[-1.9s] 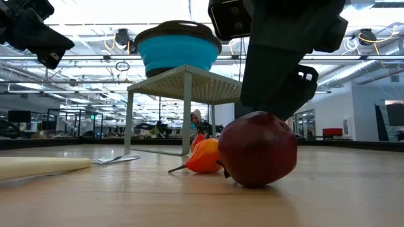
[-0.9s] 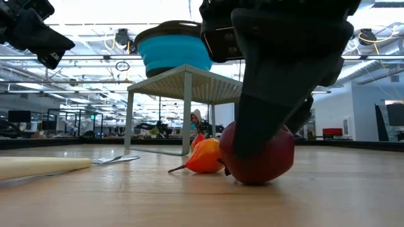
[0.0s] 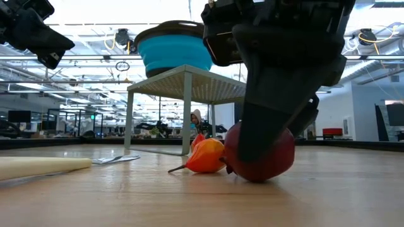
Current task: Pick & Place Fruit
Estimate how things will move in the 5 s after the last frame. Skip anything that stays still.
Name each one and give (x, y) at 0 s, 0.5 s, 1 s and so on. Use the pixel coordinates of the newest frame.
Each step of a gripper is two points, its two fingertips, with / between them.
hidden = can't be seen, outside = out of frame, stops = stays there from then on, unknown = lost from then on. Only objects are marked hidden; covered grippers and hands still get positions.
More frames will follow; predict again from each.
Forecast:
dark red pomegranate: (259, 149) (285, 100) hidden hidden hidden hidden hidden hidden hidden hidden hidden
right gripper: (249, 160)/(259, 156) (280, 101)/(287, 108) outside outside outside (184, 35)/(188, 43) (185, 39)/(188, 46) (186, 45)/(189, 51) (184, 46)/(191, 55) (180, 40)/(190, 49) (177, 24)/(187, 32)

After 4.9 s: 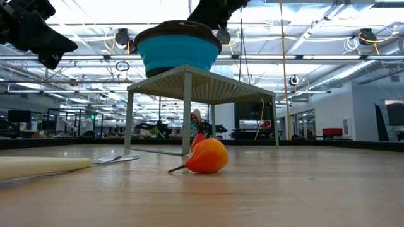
right gripper: (176, 29)/(186, 40) (181, 3)/(190, 3) outside outside outside (231, 8)/(235, 0) (214, 50)/(219, 40) (199, 86)/(204, 73) (195, 94)/(198, 84) (196, 99)/(197, 89) (196, 113)/(195, 108)

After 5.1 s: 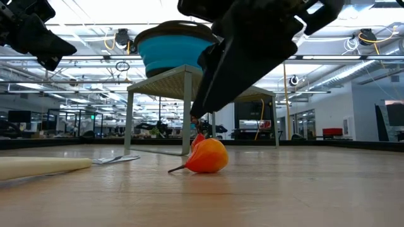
orange-red pear: (207, 156) (212, 156) (217, 155) (222, 155) (222, 155) (222, 154) (222, 154) hidden hidden hidden hidden
right gripper: (196, 117)/(194, 112) (200, 134)/(193, 128) (203, 151)/(193, 144) (207, 168)/(193, 160) (215, 172)/(201, 162) (220, 173)/(207, 164) (220, 172)/(208, 164) outside outside outside outside

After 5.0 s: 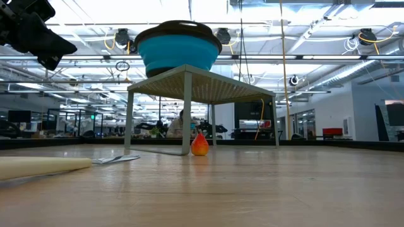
orange-red pear: hidden hidden (196, 13) (207, 25) (210, 29) (208, 26) (208, 26) hidden hidden hidden hidden
right gripper: outside outside (187, 17)/(194, 19) (196, 26)/(202, 30) (198, 29)/(204, 33) (196, 28)/(203, 32) (196, 28)/(203, 32) (193, 28)/(203, 35) (195, 30)/(204, 37) (191, 22)/(198, 25) (188, 12)/(192, 13)

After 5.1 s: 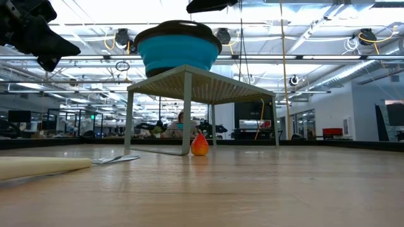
right gripper: (187, 9)/(191, 11) outside outside outside outside (264, 87)/(268, 87) (253, 102)/(256, 103) (245, 106)/(248, 107) (240, 102)/(243, 104) (236, 101)/(239, 103) (236, 106)/(239, 108)

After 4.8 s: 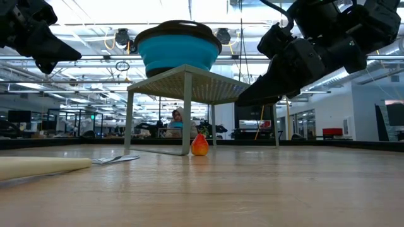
right gripper: (235, 103)/(239, 105) (237, 110)/(239, 112) (221, 117)/(221, 116) (209, 124)/(205, 122) (205, 131)/(197, 128) (207, 135)/(201, 131) (206, 135)/(200, 130) (203, 139)/(199, 135) (198, 145)/(198, 142) stops

